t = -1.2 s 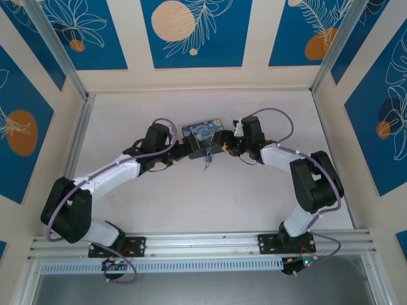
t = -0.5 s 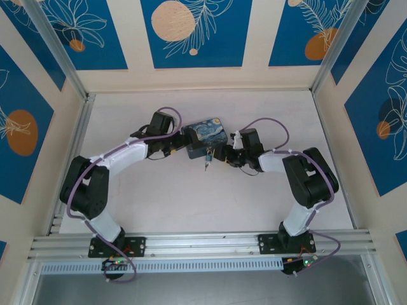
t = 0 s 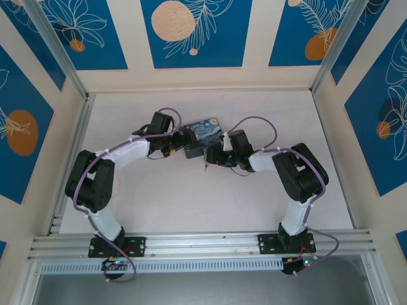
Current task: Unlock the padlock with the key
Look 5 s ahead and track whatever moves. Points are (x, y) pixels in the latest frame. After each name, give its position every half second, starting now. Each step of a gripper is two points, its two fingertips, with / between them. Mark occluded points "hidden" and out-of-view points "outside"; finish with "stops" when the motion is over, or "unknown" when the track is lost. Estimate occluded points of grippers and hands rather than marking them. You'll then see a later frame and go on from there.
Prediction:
small blue padlock with key: (208, 158) (208, 158) (208, 158) (209, 158) (210, 157) (213, 154) (217, 149) (218, 147) (228, 141) (234, 159) (236, 164)
robot's left gripper: (177, 149)/(194, 140) (177, 149)/(194, 139) (177, 148)/(193, 138) (170, 149)/(188, 141) (170, 149)/(190, 144) (173, 148)/(192, 144) (176, 147)/(194, 143) (178, 147)/(195, 142) (178, 147)/(195, 142) (175, 149)/(194, 145) (169, 142)/(189, 138)
robot's right gripper: (206, 158)/(213, 159) (203, 158)/(210, 158) (207, 159)/(208, 159) (209, 160)/(210, 160) (209, 160)/(210, 161) (213, 154)/(214, 155) (219, 146)/(220, 147) (220, 144)/(220, 145) (229, 138)/(229, 139) (236, 158)/(236, 159) (245, 160)/(252, 169)

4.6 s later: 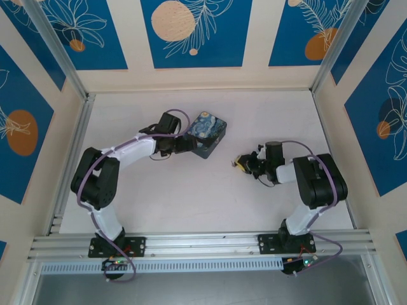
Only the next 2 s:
robot's left gripper: (174, 151)/(193, 146) (167, 141)/(188, 137) (130, 143)/(154, 139) (106, 151)/(131, 148) (115, 147)/(138, 146)
robot's right gripper: (237, 161)/(237, 162) (247, 160)/(255, 169) (256, 144)/(272, 156) (264, 137)/(285, 145) (259, 143)/(281, 145)

